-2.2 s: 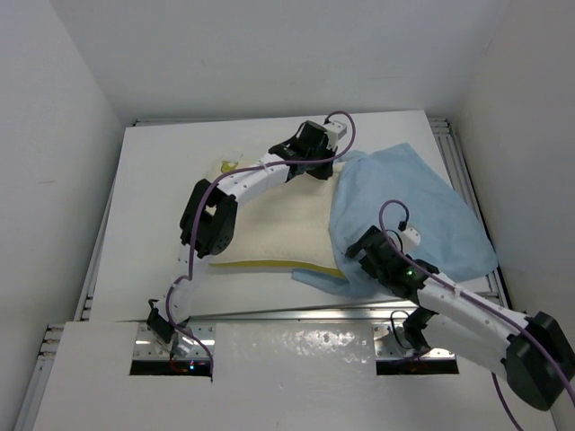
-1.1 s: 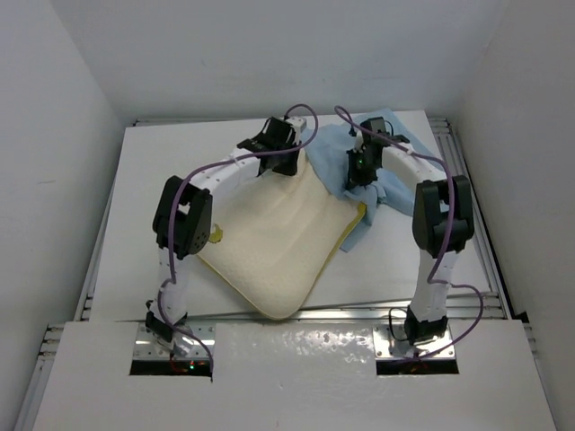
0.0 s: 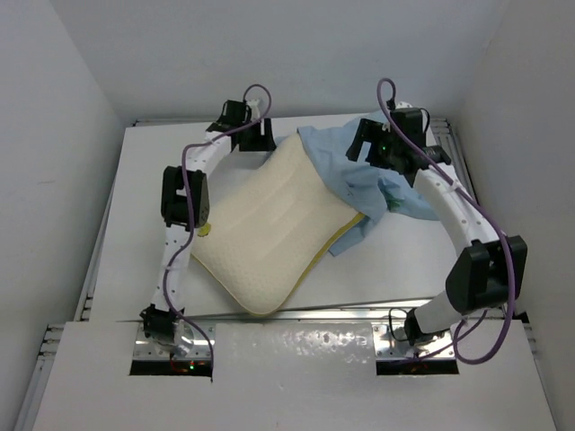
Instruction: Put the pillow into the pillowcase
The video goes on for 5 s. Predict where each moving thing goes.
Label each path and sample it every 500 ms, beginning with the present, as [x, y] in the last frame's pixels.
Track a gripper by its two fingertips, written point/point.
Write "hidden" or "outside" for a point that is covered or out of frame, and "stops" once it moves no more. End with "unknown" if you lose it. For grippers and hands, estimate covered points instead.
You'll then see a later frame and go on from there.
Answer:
cream pillow with yellow edge: [279, 226] [279, 228] [293, 236] [313, 245] [331, 250] [333, 248] stops
light blue pillowcase: [373, 171] [389, 174] [391, 171] [389, 167] [383, 162] [383, 162] [384, 162] [384, 162] [384, 161] [382, 160] [378, 160]
robot's left gripper: [261, 148]/[277, 148] [288, 159]/[298, 159] [287, 170]/[289, 170] [269, 194]/[270, 195] [255, 212]/[273, 223] [254, 156]/[264, 160] [260, 175]/[274, 179] [273, 191]/[274, 191] [270, 176]/[271, 176] [267, 211]/[268, 212] [260, 172]/[273, 185]
robot's right gripper: [349, 153]/[379, 160] [339, 222]/[364, 236] [350, 225]/[350, 225] [366, 203]/[367, 203] [377, 197]/[388, 200] [369, 178]/[389, 179] [289, 196]/[314, 190] [287, 201]/[302, 200] [310, 194]/[311, 194] [313, 184]/[314, 184] [311, 194]/[312, 194]

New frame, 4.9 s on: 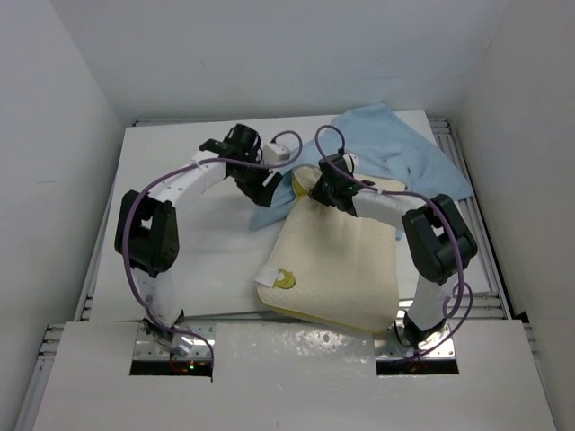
light blue pillowcase: [378, 160] [378, 160] [378, 160] [371, 158] [351, 157] [344, 159] [338, 160] [336, 159] [336, 159] [333, 160] [329, 162]
robot's left gripper: [258, 193]/[270, 206] [278, 171]/[289, 183] [285, 165]/[286, 166] [289, 166]/[290, 168] [287, 209]/[288, 210] [272, 206]/[277, 212] [318, 168]/[328, 186] [347, 173]/[358, 188] [356, 179]/[357, 180] [377, 183]/[377, 185] [367, 171]/[368, 172]
robot's right gripper: [313, 193]/[313, 193] [310, 193]/[310, 193] [309, 193]/[310, 194] [313, 179]/[313, 180] [308, 181]/[309, 181] [321, 186]/[348, 192] [384, 218]/[403, 231] [372, 219]/[391, 236] [370, 228]/[372, 230] [377, 214]/[378, 214] [368, 201]/[369, 201]

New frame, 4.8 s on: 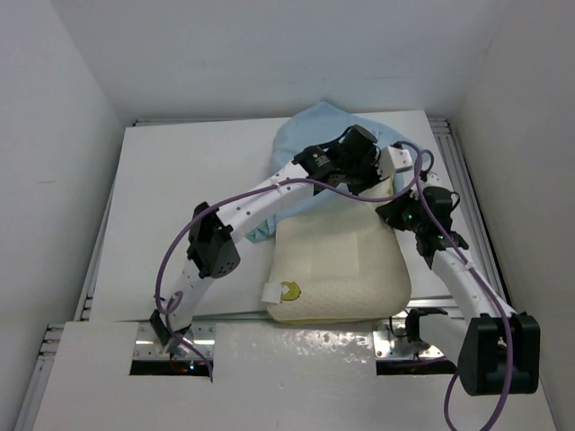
cream pillow with yellow edge: [335, 242] [333, 239] [337, 238] [338, 237] [337, 236] [337, 235] [336, 235] [333, 234] [329, 230] [325, 227] [322, 228]
light blue pillowcase: [330, 162] [329, 162] [327, 162] [321, 164] [318, 164] [319, 163] [319, 163] [316, 163] [299, 163] [288, 164] [283, 167]
robot's left gripper: [373, 186]/[373, 188] [370, 158]/[371, 159] [360, 194]/[361, 195] [357, 202]/[358, 207] [276, 148]/[296, 165] [232, 225]/[250, 244] [247, 226]/[264, 244] [263, 236]/[264, 237] [269, 236]/[270, 238] [270, 225]/[275, 248] [300, 179]/[313, 204]
robot's right gripper: [378, 208]/[379, 208] [367, 204]/[367, 204] [369, 200]/[369, 200] [369, 187]/[371, 187] [374, 191]/[398, 201] [377, 228]/[403, 243] [384, 241]/[412, 257] [380, 250]/[380, 250] [382, 215]/[383, 216] [371, 207]/[391, 223] [387, 218]/[410, 239]

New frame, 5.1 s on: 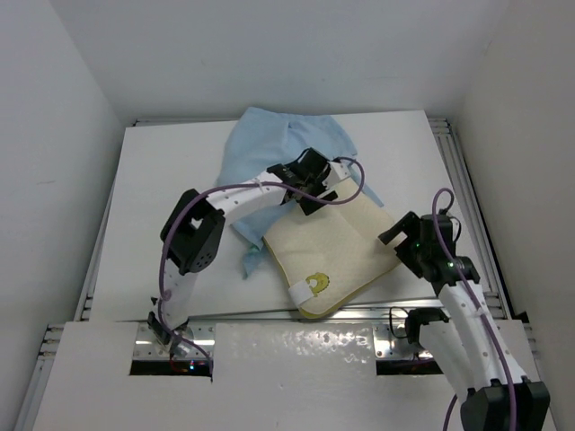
cream pillow with yellow edge: [322, 228] [320, 227] [319, 225] [320, 222] [323, 219] [322, 220] [323, 216] [321, 216] [317, 213] stops
light blue pillowcase: [282, 168] [281, 167] [280, 166] [279, 166] [279, 165] [276, 167] [270, 167] [269, 164] [265, 161] [252, 170] [236, 185]
robot's left gripper: [299, 181]/[312, 204] [317, 168]/[328, 182] [331, 177]/[332, 178] [336, 159]/[337, 161] [352, 187]/[352, 188] [340, 187]/[344, 203] [257, 192]/[285, 211] [230, 241]/[256, 254] [251, 248]/[252, 248] [267, 245]/[268, 246] [301, 243]/[301, 244]
robot's right gripper: [381, 236]/[403, 258] [371, 258]/[389, 281] [370, 257]/[371, 257] [372, 223]/[374, 223] [368, 225]/[370, 225] [373, 229]/[376, 230] [376, 229]/[396, 249] [361, 246]/[376, 268] [347, 247]/[349, 252] [353, 211]/[353, 211] [360, 194]/[360, 195]

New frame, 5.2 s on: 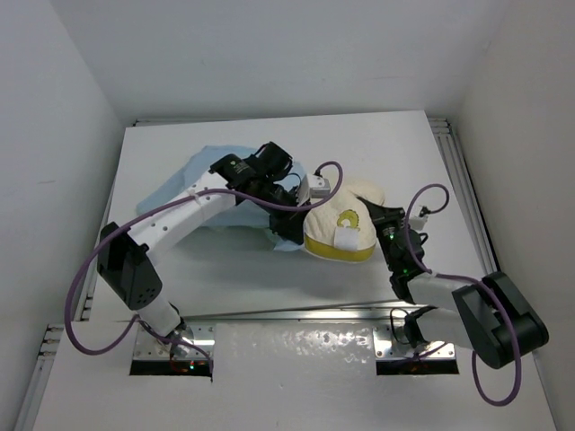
cream pillow with yellow edge: [318, 211] [310, 220] [301, 228] [301, 230] [299, 230] [303, 222] [307, 225] [311, 224] [310, 216] [309, 212] [308, 210]
light blue pillowcase: [229, 190] [228, 199] [226, 200] [226, 200] [228, 200] [243, 185] [248, 181] [263, 176] [264, 169] [265, 166] [268, 165]
robot's left gripper: [305, 242]/[305, 243] [295, 244]/[292, 269] [294, 160]/[312, 180] [290, 156]/[301, 165] [305, 164]/[306, 165] [334, 150]/[335, 152] [347, 160]/[348, 161] [352, 193]/[352, 194] [348, 182]/[350, 187] [305, 163]/[328, 186] [229, 207]/[247, 214]
robot's right gripper: [357, 199]/[358, 200] [350, 217]/[350, 217] [344, 233]/[345, 233] [346, 238]/[347, 239] [343, 241]/[344, 241] [336, 223]/[337, 223] [330, 234]/[331, 233] [332, 231]/[333, 231] [340, 234]/[342, 234] [335, 231]/[365, 237] [358, 197]/[377, 199]

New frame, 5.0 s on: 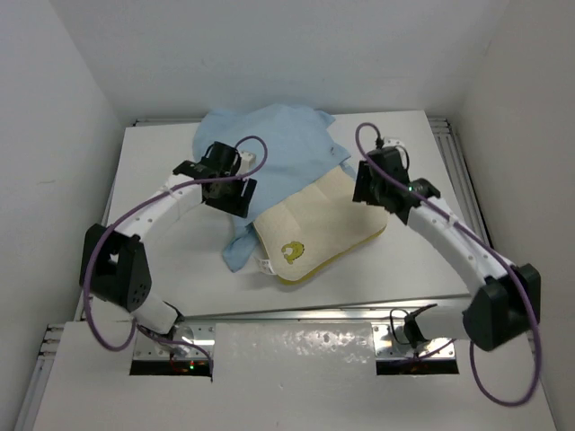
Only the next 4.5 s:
cream pillow with yellow edge: [308, 210] [309, 209] [310, 207] [311, 208] [313, 220] [319, 220] [306, 174] [301, 136] [245, 178] [196, 219]
light blue pillowcase: [268, 165] [268, 165] [266, 165] [266, 164] [267, 164] [276, 162] [287, 146] [278, 147] [266, 154] [252, 159]
robot's left gripper: [226, 208]/[245, 215] [212, 248]/[237, 255] [235, 249]/[242, 252] [239, 252]/[240, 252] [252, 258]/[253, 258] [271, 238]/[272, 239] [248, 154]/[249, 154] [231, 117]/[231, 118] [203, 93]/[204, 94] [201, 145]/[202, 145]
robot's right gripper: [360, 193]/[379, 195] [348, 180]/[370, 184] [347, 177]/[367, 183] [346, 154]/[366, 162] [350, 186]/[350, 186] [349, 201]/[349, 201] [364, 156]/[364, 156] [372, 136]/[372, 137] [386, 108]/[386, 109] [286, 188]/[302, 185]

